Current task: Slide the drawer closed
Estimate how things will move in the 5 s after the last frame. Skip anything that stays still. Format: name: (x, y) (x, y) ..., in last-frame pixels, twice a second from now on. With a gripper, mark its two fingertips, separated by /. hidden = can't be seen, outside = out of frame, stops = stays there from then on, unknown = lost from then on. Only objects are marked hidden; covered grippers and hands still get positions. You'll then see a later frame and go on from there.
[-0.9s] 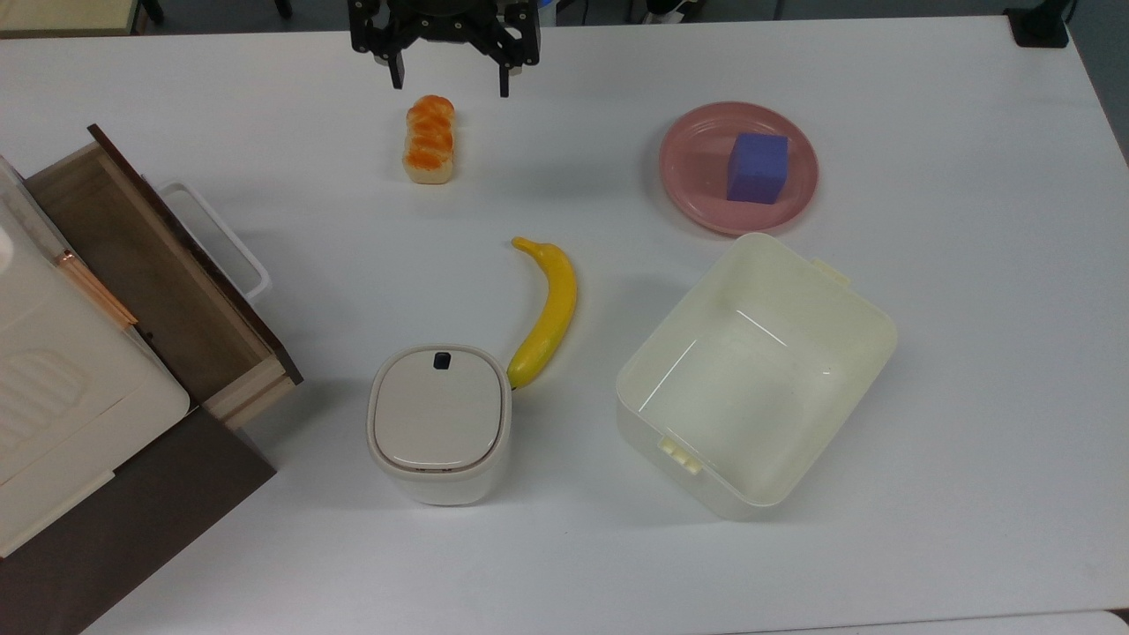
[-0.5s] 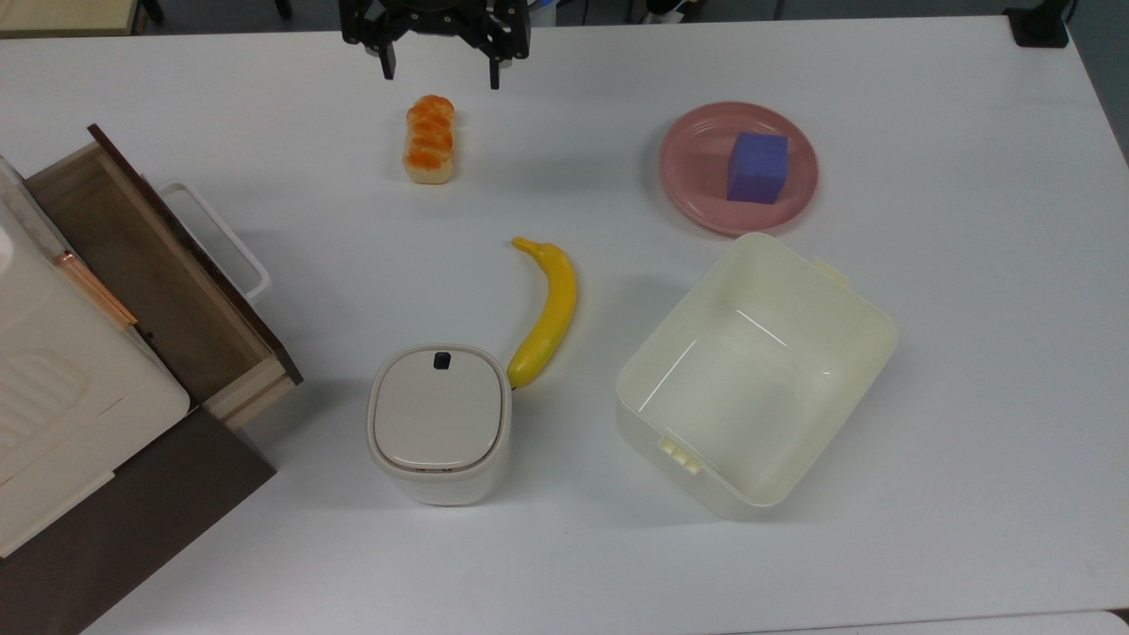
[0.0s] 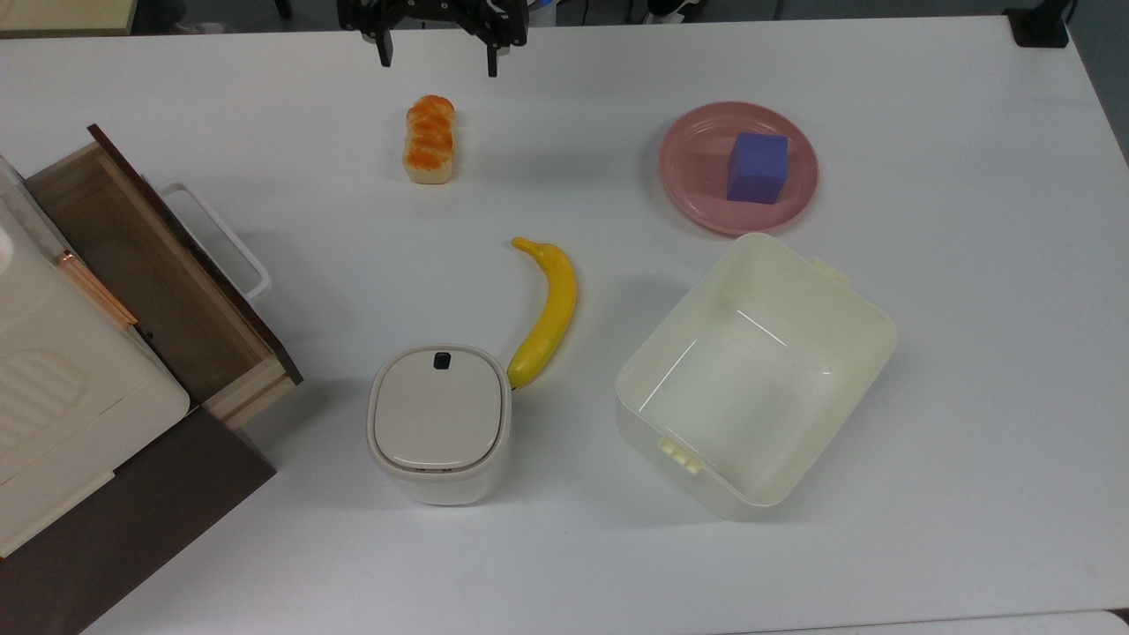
brown wooden drawer with white handle: (162, 286) (162, 286) (162, 286) (162, 286) (162, 286) (162, 286) (162, 286) (162, 286) (162, 286) (148, 294) (105, 322)
gripper: (393, 61)/(490, 69) (374, 55)/(472, 65) (361, 53)/(459, 65) (358, 57)/(456, 67) (389, 75)/(482, 73) (432, 89)/(444, 88) (436, 104)/(436, 104) (394, 184)/(394, 185) (330, 254)/(331, 255) (248, 260)/(249, 260) (193, 289)/(193, 289)

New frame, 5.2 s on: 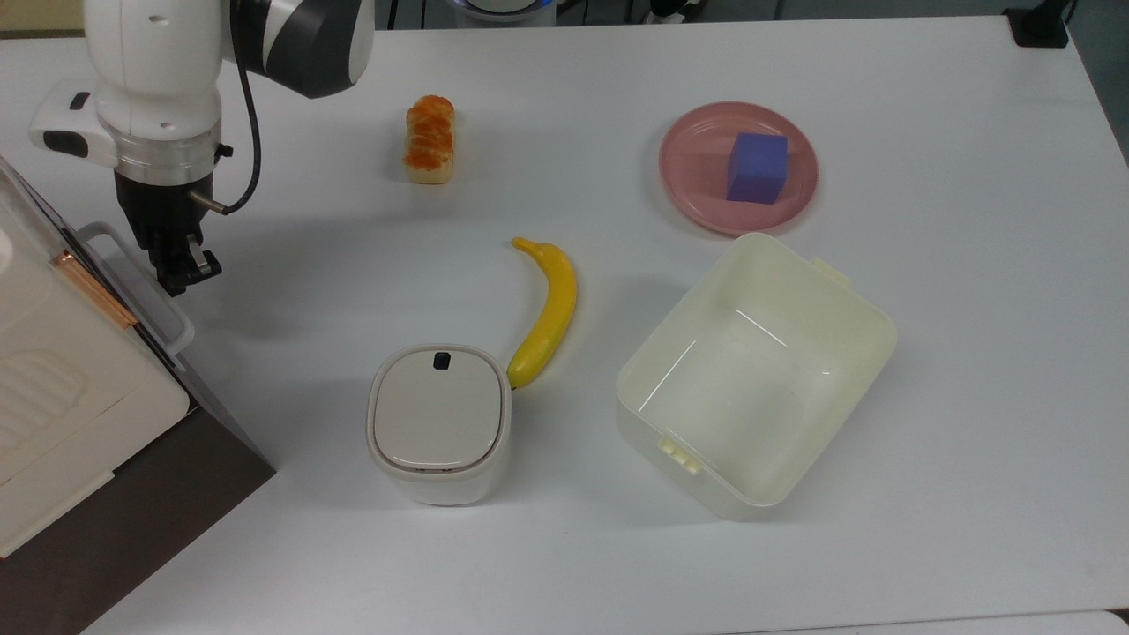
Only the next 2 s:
gripper: (175, 295)/(175, 295) (174, 295)/(174, 296) (264, 313)/(264, 314) (349, 238)/(352, 239) (399, 149)/(429, 154)

